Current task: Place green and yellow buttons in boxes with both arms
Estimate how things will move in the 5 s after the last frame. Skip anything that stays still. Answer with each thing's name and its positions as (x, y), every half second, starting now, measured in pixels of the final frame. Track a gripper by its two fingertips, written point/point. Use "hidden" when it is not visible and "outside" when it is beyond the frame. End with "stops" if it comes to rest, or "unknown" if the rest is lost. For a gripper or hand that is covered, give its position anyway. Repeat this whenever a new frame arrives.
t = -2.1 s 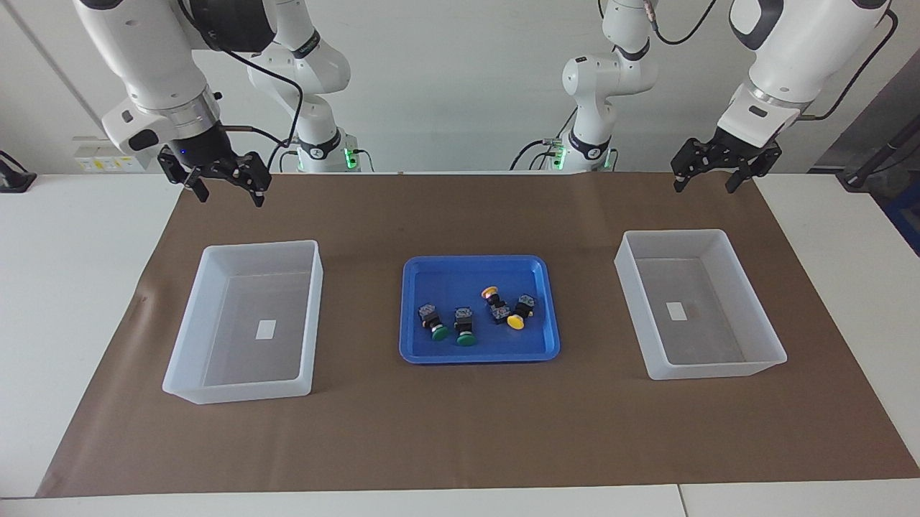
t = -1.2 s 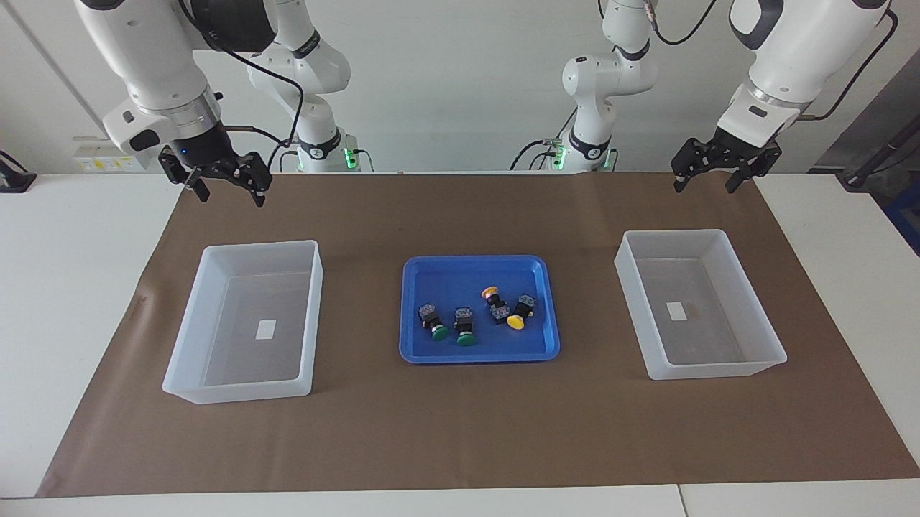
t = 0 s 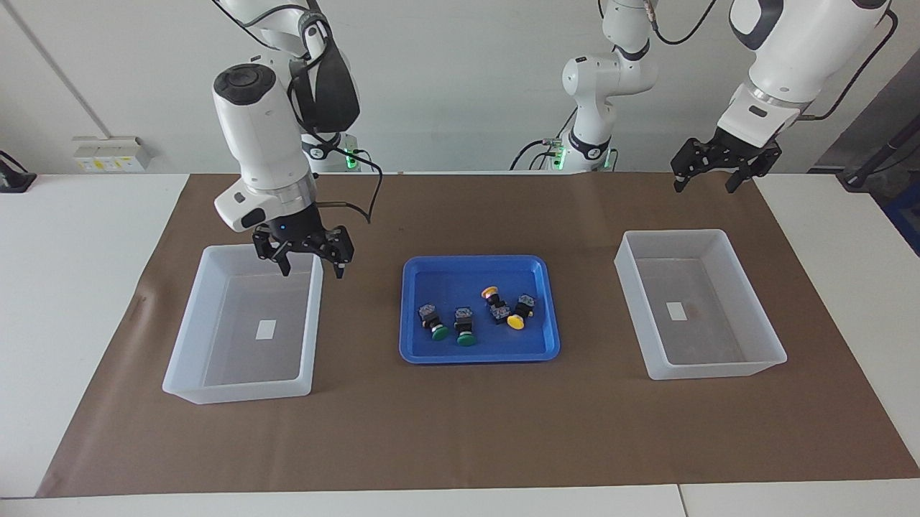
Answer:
green push button: (433, 322) (433, 322) (433, 322) (433, 322) (433, 322) (433, 322) (428, 320) (333, 322) (276, 334) (254, 352) (235, 368)
robot's left gripper: (681, 188)/(729, 188) (681, 188)/(729, 188) (681, 188)/(729, 188) (681, 188)/(729, 188) (681, 188)/(729, 188) (681, 188)/(729, 188) (681, 188)/(729, 188) (678, 207)/(724, 202) (592, 269)/(630, 260) (550, 304)/(591, 307) (513, 300)/(553, 309)
robot's right gripper: (288, 272)/(337, 275) (346, 310)/(392, 308) (394, 323)/(437, 316) (416, 323)/(455, 314) (417, 326)/(446, 319) (420, 326)/(443, 321) (420, 325)/(437, 321) (325, 322)/(344, 322) (269, 333)/(289, 334) (239, 351)/(257, 353) (230, 366)/(248, 369)

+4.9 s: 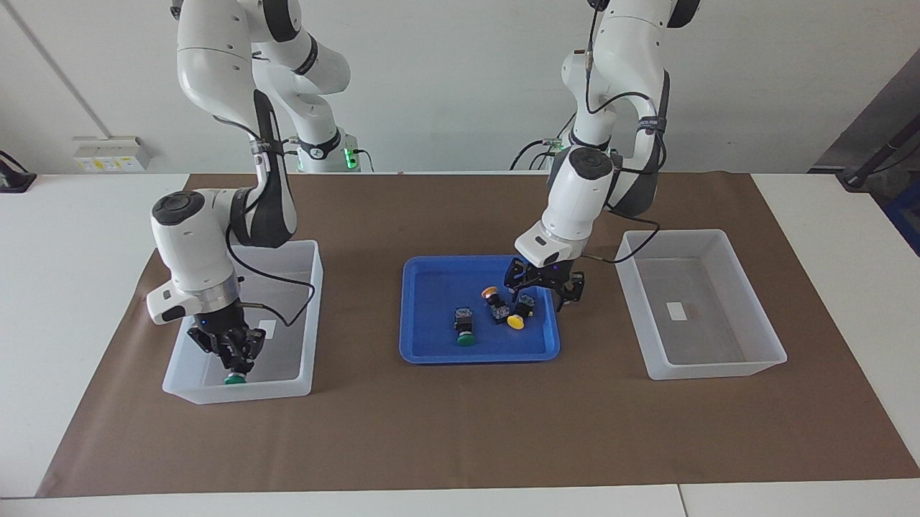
green push button: (234, 368) (237, 368) (244, 369) (255, 369) stops
yellow push button: (520, 312) (520, 312) (519, 312) (519, 312) (539, 307) (619, 290) (703, 291) (705, 295) (687, 299) (676, 302) (676, 302)
robot's left gripper: (516, 301)/(556, 310) (511, 296)/(549, 309) (505, 297)/(541, 311) (510, 305)/(528, 311) (524, 304)/(542, 309) (609, 272)/(629, 272) (713, 285)/(728, 282) (688, 284)/(703, 281) (672, 292)/(693, 287) (684, 287)/(719, 281) (675, 269)/(713, 262)
robot's right gripper: (229, 365)/(247, 368) (234, 371)/(251, 374) (228, 371)/(253, 375) (215, 347)/(260, 353) (234, 282)/(282, 285) (227, 238)/(279, 241) (246, 247)/(298, 246) (319, 285)/(368, 280) (394, 312)/(438, 306) (434, 327)/(469, 321) (440, 337)/(474, 332)

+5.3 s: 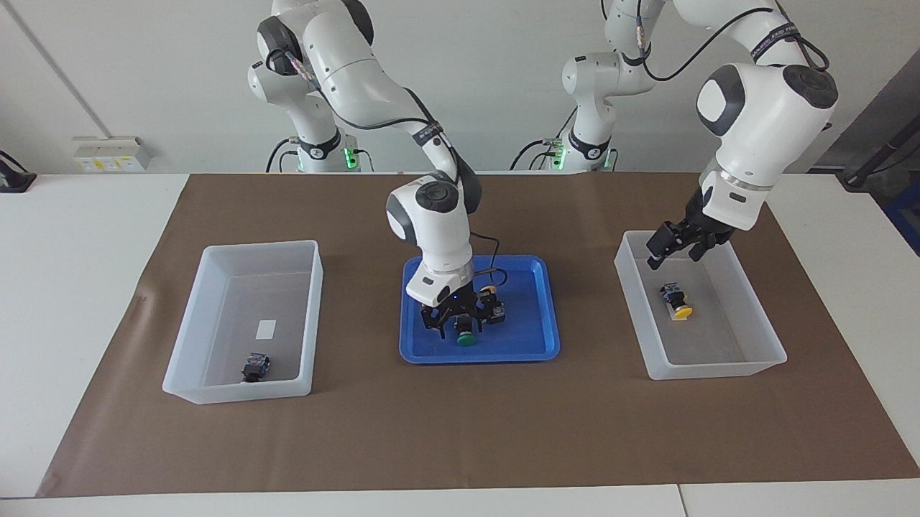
green push button: (464, 326) (466, 326) (399, 316) (299, 312) (234, 346) (231, 357) (229, 362) (233, 366) (239, 366) stops
yellow push button: (493, 303) (493, 303) (493, 303) (493, 303) (493, 303) (493, 303) (501, 309) (579, 299) (669, 294) stops
robot's left gripper: (656, 266)/(694, 258) (621, 265)/(657, 254) (573, 279)/(608, 268) (512, 300)/(547, 287) (471, 310)/(505, 297) (472, 312)/(505, 300) (483, 314)/(499, 308) (567, 300)/(583, 294) (687, 292)/(703, 287) (666, 291)/(680, 287) (660, 291)/(675, 288)
robot's right gripper: (444, 336)/(478, 330) (457, 333)/(474, 331) (389, 319)/(408, 320) (291, 315)/(311, 318) (230, 346)/(248, 349) (226, 358)/(244, 362) (219, 361)/(238, 364) (221, 366)/(242, 369) (214, 365)/(250, 370) (236, 294)/(283, 298) (221, 239)/(272, 243)

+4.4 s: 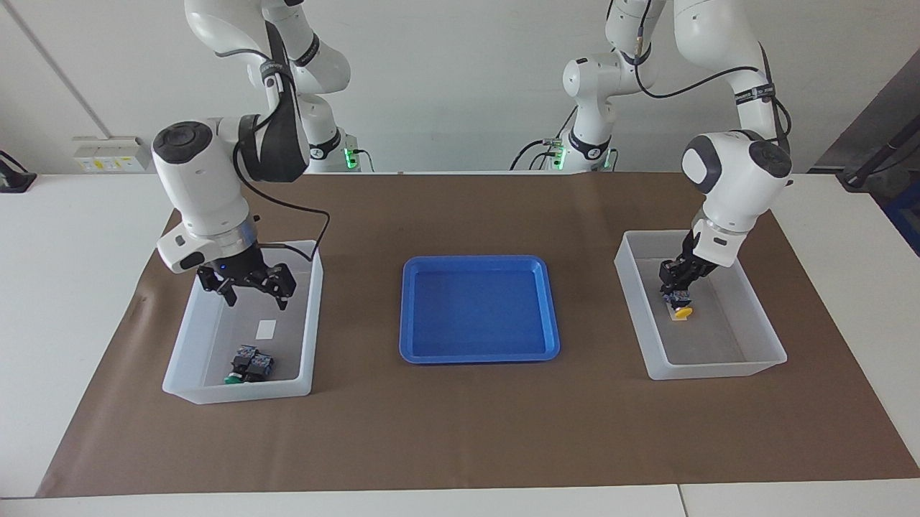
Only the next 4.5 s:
yellow push button: (677, 293) (674, 293) (664, 298) (651, 306) stops
robot's left gripper: (668, 292)/(683, 289) (659, 291)/(674, 288) (661, 292)/(681, 288) (676, 283)/(713, 278) (686, 255)/(731, 254) (688, 206)/(737, 207) (692, 190)/(741, 191) (689, 184)/(737, 185) stops
robot's right gripper: (234, 303)/(281, 307) (224, 243)/(275, 246) (211, 215)/(264, 219) stops

